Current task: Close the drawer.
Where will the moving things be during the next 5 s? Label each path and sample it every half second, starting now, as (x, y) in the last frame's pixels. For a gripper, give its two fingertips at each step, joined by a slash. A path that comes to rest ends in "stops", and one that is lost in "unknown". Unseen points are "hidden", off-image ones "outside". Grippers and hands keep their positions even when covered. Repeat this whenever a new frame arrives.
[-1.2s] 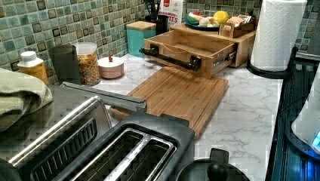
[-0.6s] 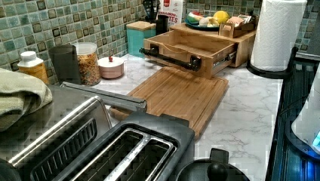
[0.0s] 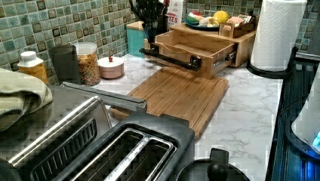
wooden drawer with black handle: (190, 51) (190, 51) (190, 51) (191, 51) (195, 49) (203, 46) (207, 43) (212, 41) stops
black robot gripper: (150, 43)/(153, 44) (155, 53)/(157, 54) (159, 63)/(162, 63) (162, 59)/(164, 60) (166, 55)/(170, 56) (176, 51)/(179, 51) (182, 48)/(185, 48) (188, 45)/(191, 46) stops

